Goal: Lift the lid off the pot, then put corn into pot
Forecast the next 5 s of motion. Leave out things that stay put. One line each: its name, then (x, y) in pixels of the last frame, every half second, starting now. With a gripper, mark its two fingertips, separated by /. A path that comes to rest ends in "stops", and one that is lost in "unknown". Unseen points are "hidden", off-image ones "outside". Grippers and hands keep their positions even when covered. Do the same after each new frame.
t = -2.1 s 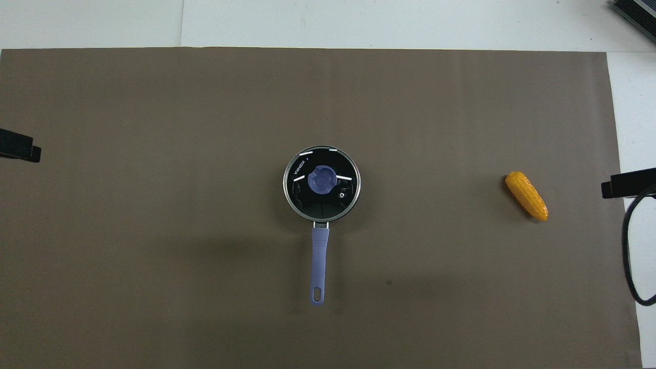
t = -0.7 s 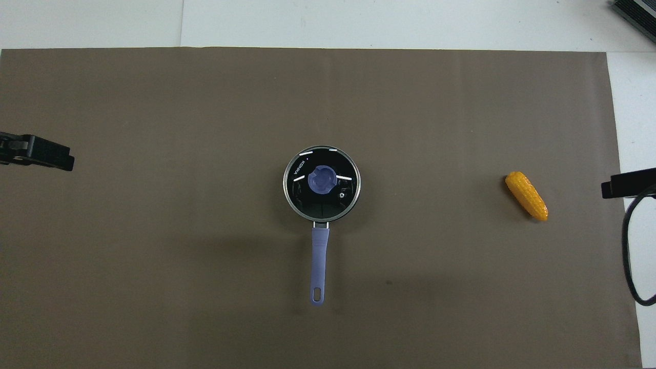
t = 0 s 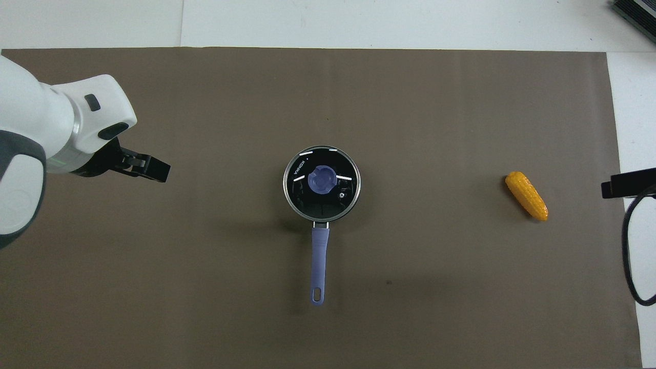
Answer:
glass lid with blue knob: (322, 183) (322, 183) (322, 183) (322, 183) (322, 183) (322, 183) (300, 174) (248, 159) (181, 161) (126, 168) (126, 189)
yellow corn cob: (527, 196) (527, 196) (527, 196) (527, 196) (527, 196) (527, 196) (527, 196) (527, 196) (527, 196) (527, 196) (536, 183)
robot's left gripper: (160, 174)/(109, 162) (231, 177)/(184, 168) (296, 184)/(253, 180) (338, 188)/(297, 186) (341, 183)/(303, 182) (337, 179)/(309, 178) (329, 172)/(300, 171) (260, 151)/(230, 147) (180, 154)/(150, 147) (121, 162)/(92, 154) (129, 190)/(102, 183)
robot's right gripper: outside/(608, 190) outside/(608, 190) outside/(608, 190) outside/(608, 190) outside/(608, 190) outside/(608, 192) (645, 172)/(591, 181) (581, 155)/(545, 175) (549, 172)/(521, 194) (539, 181)/(516, 203) (536, 186)/(526, 194)

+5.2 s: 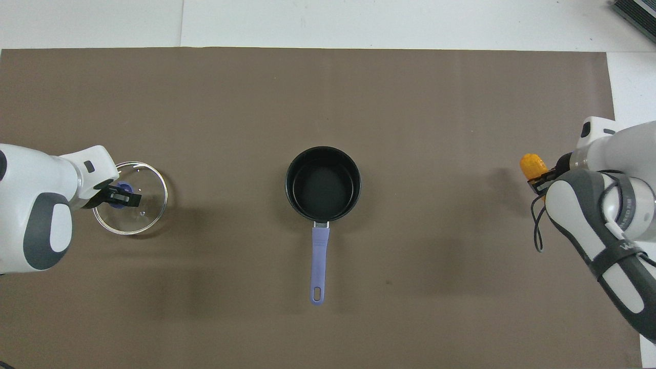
yellow corn cob: (540, 178) (510, 159) (455, 153) hidden hidden hidden hidden (327, 187) stops
robot's left gripper: (134, 197)/(108, 190) (139, 200)/(102, 192) (133, 175)/(92, 172) (114, 163)/(66, 162) (72, 166)/(14, 165) (71, 166)/(12, 164) (64, 166)/(5, 166) (54, 166)/outside stops
robot's right gripper: (543, 178)/(531, 185) (522, 153)/(506, 157) (454, 159)/(437, 160) (394, 152)/(377, 151) (344, 167)/(328, 167) (333, 175)/(318, 175) (333, 182)/(318, 182) (344, 180)/(306, 180) (384, 143)/(341, 138) (509, 118)/(458, 109) (598, 145)/(536, 135)

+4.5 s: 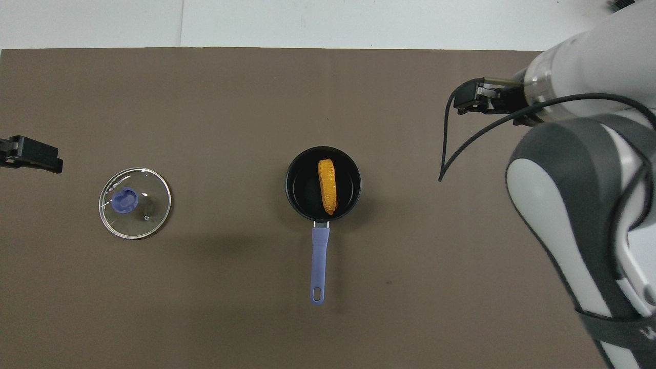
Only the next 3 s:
robot's right gripper: (514, 118)/(463, 109) (602, 146)/(540, 137) outside/(592, 164) (647, 181)/(584, 173) (644, 176)/(583, 169) stops

